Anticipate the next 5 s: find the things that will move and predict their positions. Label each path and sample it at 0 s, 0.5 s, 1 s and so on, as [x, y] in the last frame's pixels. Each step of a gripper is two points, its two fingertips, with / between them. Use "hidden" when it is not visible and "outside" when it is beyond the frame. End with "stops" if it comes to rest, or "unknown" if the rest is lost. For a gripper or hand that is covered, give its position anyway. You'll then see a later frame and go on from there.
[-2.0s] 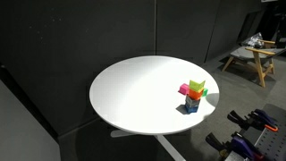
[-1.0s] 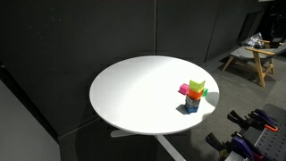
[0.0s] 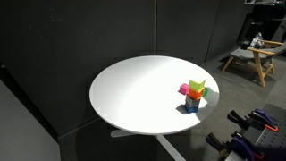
gripper: [247, 47]/[244, 50] [238, 52]/[233, 55] [230, 58]/[225, 62] [224, 62]/[218, 66] [219, 66]/[211, 70] [218, 69]/[209, 72] [218, 73]/[209, 77] [216, 77]/[207, 81] [215, 79]/[206, 83] stops

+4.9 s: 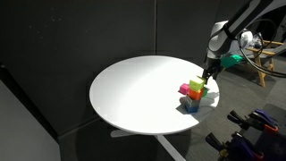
green hollow cube: [203, 92] [203, 92] [203, 92] [203, 92] [203, 92] [203, 92] [203, 92] [204, 91] [205, 88] [207, 81] [210, 75]
gripper: [214, 80]/[206, 84] [212, 81]/[204, 85] [211, 83]/[202, 87] [210, 84]/[201, 88] [209, 84]/[200, 89] [208, 85]/[200, 90] [207, 87]/[200, 91] [206, 87]/[201, 90] [207, 85]/[202, 87] [209, 77]/[204, 80] [213, 71]/[209, 74]

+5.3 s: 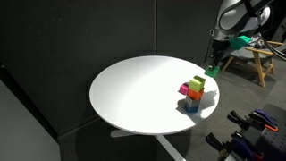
green hollow cube: [212, 72] [215, 70] [217, 70] [217, 70] [217, 70] [217, 69] [217, 65] [217, 62] [214, 62] [211, 62] [209, 64]
gripper: [215, 68]/[211, 71] [218, 66]/[214, 69] [220, 66]/[217, 69] [220, 66]/[217, 69] [220, 66]/[217, 69] [220, 65]/[217, 68] [221, 61]/[217, 64] [220, 57]/[217, 60] [217, 57]/[214, 60] [214, 57]/[212, 61] [212, 59]/[210, 63]

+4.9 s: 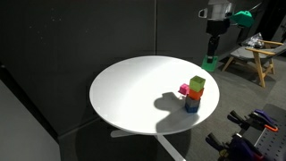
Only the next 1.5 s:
green hollow cube: [209, 63] [209, 66] [208, 69] [207, 71]
gripper: [212, 58]/[210, 62] [212, 61]/[210, 65] [210, 63]/[209, 68] [209, 66]/[208, 71]

